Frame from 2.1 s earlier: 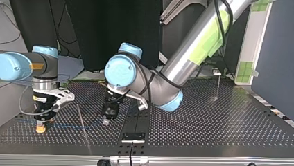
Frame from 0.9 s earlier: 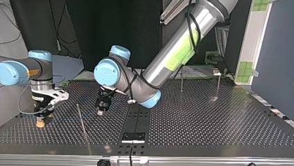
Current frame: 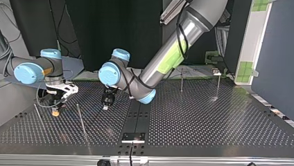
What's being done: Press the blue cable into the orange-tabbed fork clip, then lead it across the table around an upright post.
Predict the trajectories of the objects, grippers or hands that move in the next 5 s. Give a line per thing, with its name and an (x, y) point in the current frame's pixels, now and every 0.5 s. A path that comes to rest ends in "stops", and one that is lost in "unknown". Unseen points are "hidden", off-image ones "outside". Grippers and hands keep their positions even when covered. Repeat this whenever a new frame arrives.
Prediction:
robot's left gripper: (106, 109) (107, 106) (107, 106) (107, 108) (109, 110) (111, 112) (112, 112) stops
robot's right gripper: (58, 111) (62, 107) (69, 100) (71, 93) (74, 88) (71, 86) (64, 84) (67, 79) (69, 73) (73, 70) (73, 69)

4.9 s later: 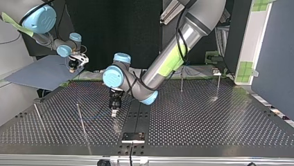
robot's left gripper: (114, 113) (117, 110) (118, 110) (123, 111) (119, 111) (116, 112) (115, 100) (113, 99) (101, 96) (86, 96) (78, 104)

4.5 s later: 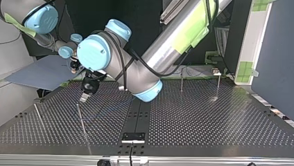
robot's left gripper: (86, 96) (78, 104) (83, 98) (86, 98) (90, 98) (98, 99) (99, 99) (101, 100) (101, 100) stops

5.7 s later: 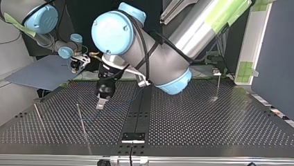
robot's left gripper: (100, 103) (98, 100) (99, 96) (105, 88) (116, 84) (125, 78) (131, 71) (138, 62) (146, 52) (153, 42) (157, 36)

